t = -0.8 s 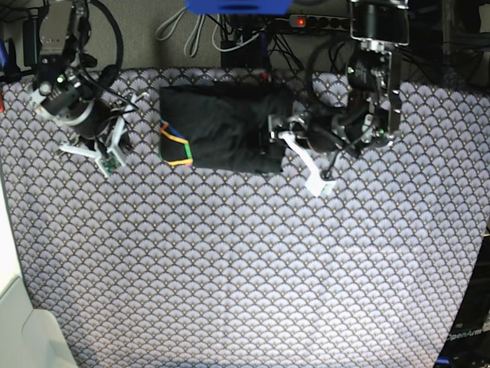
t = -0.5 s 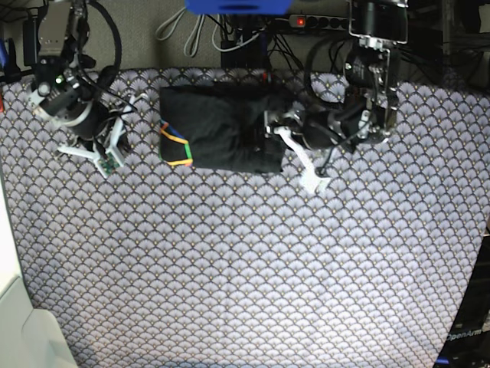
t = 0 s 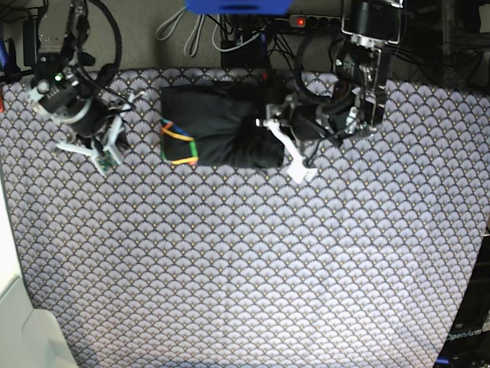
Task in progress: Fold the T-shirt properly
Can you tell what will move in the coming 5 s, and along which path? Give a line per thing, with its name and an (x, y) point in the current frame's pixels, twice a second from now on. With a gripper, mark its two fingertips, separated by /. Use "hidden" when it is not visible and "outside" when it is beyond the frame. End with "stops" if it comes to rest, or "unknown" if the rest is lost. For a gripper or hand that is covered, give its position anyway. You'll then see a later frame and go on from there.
black T-shirt with colorful print: (222, 125) (215, 146) (207, 167) (199, 182) (190, 188) (189, 193) stops
robot's left gripper: (262, 130)/(248, 130) (262, 147)/(256, 146) (229, 197)/(224, 193) (199, 230)/(197, 223) (186, 221)/(184, 213) (219, 283)/(183, 249) (344, 249)/(294, 239) (425, 157)/(414, 158) (447, 114)/(447, 114) (445, 99)/(445, 99) (443, 88)/(442, 88)
robot's right gripper: (126, 146)/(125, 147) (96, 148)/(95, 148) (30, 137)/(29, 137) outside outside outside (48, 132)/(47, 132) (169, 160)/(167, 161) (191, 150)/(190, 151) (183, 151)/(181, 152) (177, 185)/(176, 185)

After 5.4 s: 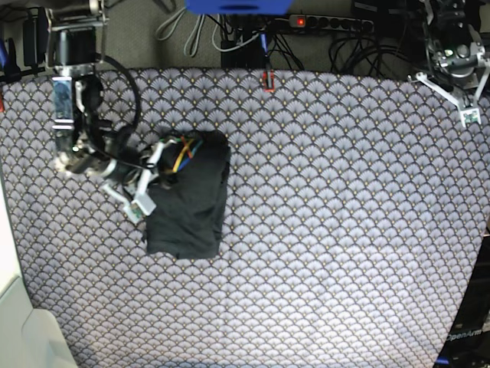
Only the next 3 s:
robot's left gripper: (456, 85)/(455, 85) (429, 74)/(428, 74) (365, 38)/(364, 38) (352, 14)/(351, 14) (344, 16)/(343, 16) (356, 23)/(355, 23) (363, 26)/(363, 26)
robot's right gripper: (174, 178)/(173, 179) (114, 150)/(113, 151) (44, 86)/(42, 87) (48, 34)/(47, 34) (88, 24)/(87, 24) (123, 15)/(122, 15) (107, 14)/(106, 14)

